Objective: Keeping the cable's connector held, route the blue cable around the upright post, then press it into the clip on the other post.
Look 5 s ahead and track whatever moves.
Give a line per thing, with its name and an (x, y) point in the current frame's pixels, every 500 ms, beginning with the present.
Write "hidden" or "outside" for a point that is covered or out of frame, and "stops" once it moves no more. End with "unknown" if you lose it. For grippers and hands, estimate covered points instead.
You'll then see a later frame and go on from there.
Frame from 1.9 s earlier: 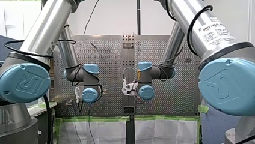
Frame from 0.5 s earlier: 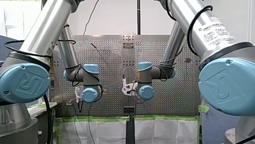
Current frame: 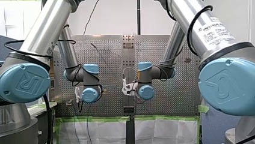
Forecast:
blue cable: (89, 112) (89, 112) (89, 112) (89, 112) (89, 112) (89, 112) (89, 112) (88, 112) (88, 111) (89, 108) (87, 103)
robot's left gripper: (100, 88) (100, 88) (100, 88) (100, 88) (100, 88) (100, 88) (100, 88) (101, 85) (100, 86) (100, 80) (95, 73)
robot's right gripper: (137, 85) (137, 85) (137, 85) (137, 85) (137, 85) (137, 85) (137, 85) (135, 91) (135, 92) (134, 83) (131, 66)

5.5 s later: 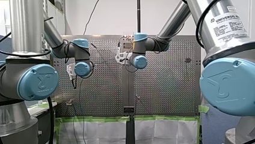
blue cable: (84, 98) (82, 93) (86, 90) (86, 86) (83, 83) (78, 82) (77, 83) (84, 86) (92, 90) (98, 93) (94, 90)
robot's left gripper: (91, 65) (89, 54) (89, 45) (89, 36) (86, 34) (82, 34) (83, 43) (87, 47) (89, 52) (91, 53) (92, 54)
robot's right gripper: (128, 56) (124, 49) (124, 42) (124, 35) (121, 32) (120, 41) (120, 45) (121, 52) (121, 61) (122, 68) (124, 75)

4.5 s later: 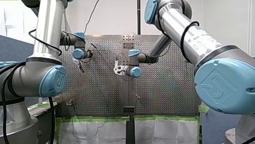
blue cable: (98, 93) (94, 90) (93, 88) (95, 89) (97, 89) (98, 89) stops
robot's right gripper: (122, 68) (124, 75) (126, 88) (129, 99) (133, 109) (140, 119) (145, 133) (148, 141) (149, 142) (153, 136) (153, 127)

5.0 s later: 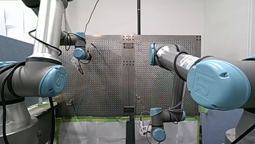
blue cable: (100, 90) (100, 89) (101, 89) (101, 88) (101, 87) (101, 85) (101, 84) (101, 85) stops
robot's left gripper: (90, 56) (90, 57) (89, 57) (88, 58) (89, 59) (91, 65) (91, 70) (91, 71) (91, 71) (90, 74) (86, 71)
robot's right gripper: (153, 127) (154, 123) (153, 120) (152, 110) (150, 99) (148, 88) (148, 82) (149, 89) (149, 96) (149, 100) (149, 99)

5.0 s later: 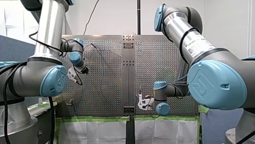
robot's left gripper: (86, 71) (83, 68) (80, 68) (79, 63) (81, 59) (84, 56) (86, 51) (85, 45) (81, 40) (80, 31) (85, 35)

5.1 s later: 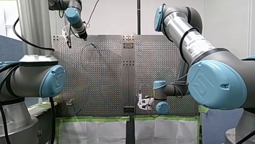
robot's left gripper: (86, 36) (88, 38) (90, 37) (88, 37) (87, 37) (93, 37) (102, 40) (105, 45) (108, 50) (107, 47) (110, 50)

